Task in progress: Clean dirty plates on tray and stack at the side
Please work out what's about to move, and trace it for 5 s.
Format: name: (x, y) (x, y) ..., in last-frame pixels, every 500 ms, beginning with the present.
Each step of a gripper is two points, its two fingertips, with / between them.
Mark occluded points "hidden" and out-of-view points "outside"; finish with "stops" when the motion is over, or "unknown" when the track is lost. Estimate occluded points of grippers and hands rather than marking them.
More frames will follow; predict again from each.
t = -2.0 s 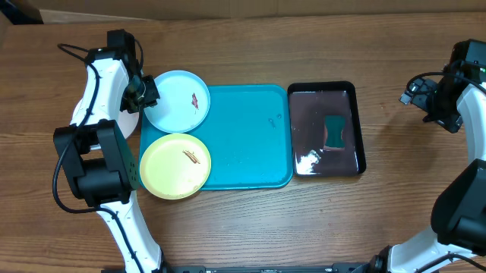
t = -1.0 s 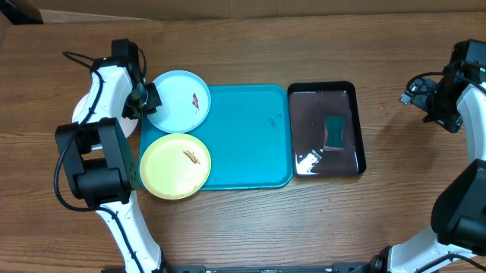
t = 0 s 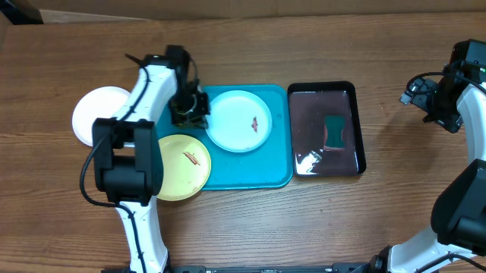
light blue plate: (238, 121) (245, 127) (247, 126) (248, 125) (245, 123) (241, 123) stops
robot's left gripper: (207, 127)/(207, 127) (211, 129)/(217, 128) (213, 126)/(217, 126) (215, 126)/(216, 126) (211, 128)/(211, 128) (207, 129)/(207, 129) (205, 130)/(207, 129) (202, 131)/(209, 130) (202, 131)/(208, 130) (204, 132)/(205, 132) (205, 128)/(206, 128)
robot's right gripper: (405, 102)/(439, 121) (405, 102)/(439, 121) (405, 102)/(439, 121) (378, 97)/(400, 112) (328, 128)/(352, 129) (322, 130)/(345, 129) (324, 136)/(341, 135) (325, 135)/(339, 135) (328, 135)/(333, 135) (332, 128)/(332, 128) (331, 130)/(332, 130)

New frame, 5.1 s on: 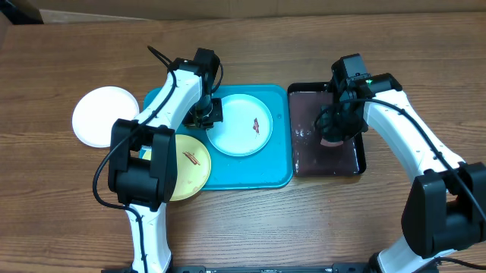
light blue plate: (239, 125) (242, 125) (245, 126) stops
green sponge: (333, 130) (331, 133) (330, 137) (330, 131) (328, 124) (318, 114) (302, 107) (270, 114) (270, 122) (270, 127) (256, 126)
robot's left gripper: (206, 128)/(206, 128) (211, 128)/(211, 128) stops
robot's right gripper: (331, 130)/(331, 130) (331, 135)/(331, 135) (331, 136)/(331, 136) (327, 130)/(327, 130) (326, 125)/(326, 125) (322, 140)/(322, 140) (298, 109)/(298, 109) (270, 112)/(270, 112) (274, 121)/(274, 121) (271, 127)/(271, 126) (256, 130)/(256, 130)

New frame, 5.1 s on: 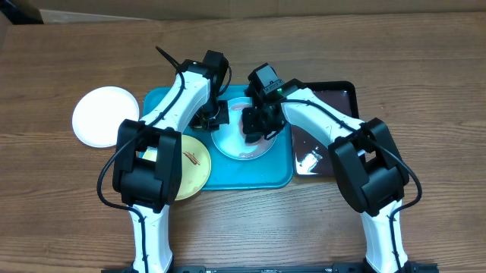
light blue plate: (245, 128) (245, 128) (245, 128) (245, 128) (245, 128) (246, 127) (246, 127) (246, 127) (247, 127) (246, 116) (244, 90)
green sponge: (253, 126) (256, 114) (302, 122) (329, 128) stops
robot's left gripper: (212, 130)/(212, 130) (212, 130)/(213, 130) (212, 131)/(220, 130) (211, 129)/(222, 128) (212, 127)/(221, 126) (213, 126)/(216, 126) (213, 127)/(216, 126) (212, 126)/(219, 126) (213, 129)/(219, 128) (211, 126)/(211, 126) (213, 87)/(213, 87)
robot's right gripper: (249, 134)/(249, 134) (249, 122)/(249, 122) (324, 120)/(324, 120) (317, 129)/(339, 128) (352, 103)/(372, 107) (370, 112)/(370, 112) (362, 120)/(362, 120) (363, 105)/(370, 108) (373, 102)/(385, 106) (378, 101)/(409, 110) (402, 103)/(438, 119)

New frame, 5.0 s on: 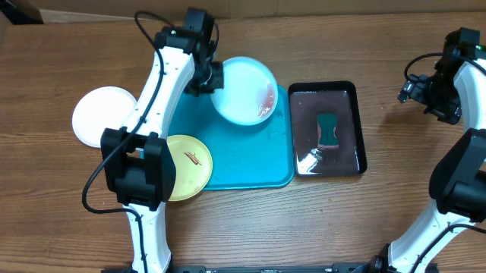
light blue plate: (244, 90) (288, 74) (313, 72) (323, 49) (322, 56) (322, 64) (330, 72) (239, 64) (153, 80) (74, 102) (102, 116)
robot's left gripper: (213, 87)/(213, 87) (256, 68)/(256, 68) (284, 60)/(284, 60) (303, 35)/(303, 35) (307, 36)/(307, 36) (308, 52)/(308, 52) (303, 63)/(304, 63) (203, 70)/(203, 70) (86, 108)/(86, 108) (46, 125)/(47, 125) (68, 132)/(78, 122)

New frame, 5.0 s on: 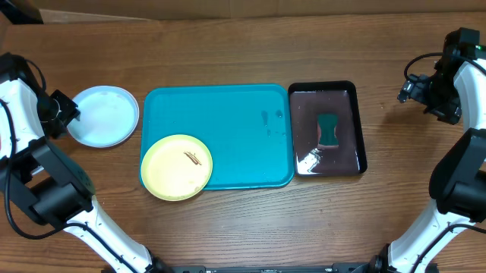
yellow plate: (176, 168) (176, 168) (176, 168) (176, 168) (184, 167) (199, 147) (219, 127) (234, 131) (241, 132) stops
robot's left gripper: (68, 132)/(78, 122) (84, 140)/(97, 126) (126, 186)/(146, 173) (140, 194)/(148, 188) (149, 194)/(151, 193) (163, 160)/(164, 160) (201, 135)/(201, 135) (207, 139)/(207, 139) (210, 142)/(210, 142) stops
robot's right gripper: (402, 103)/(438, 119) (402, 103)/(438, 119) (402, 103)/(438, 119) (402, 103)/(438, 119) (402, 103)/(438, 119) (403, 99)/(439, 115) (403, 97)/(439, 113) (404, 97)/(439, 113) (404, 97)/(439, 113) (404, 97)/(439, 113) (393, 97)/(424, 112)

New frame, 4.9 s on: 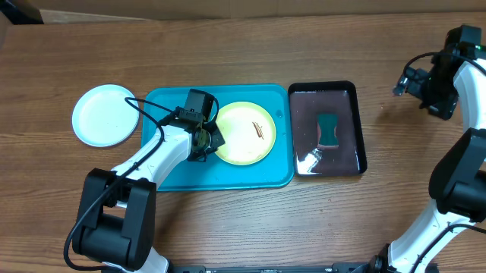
robot's right gripper: (394, 96)/(428, 112) (380, 79)/(404, 86) (324, 117)/(346, 117) (319, 132)/(338, 131) (320, 132)/(337, 132) (328, 132)/(329, 132) (328, 132)/(329, 132) (329, 129)/(330, 129) (329, 127)/(332, 127) (324, 134)/(336, 133) (331, 132)/(332, 132)

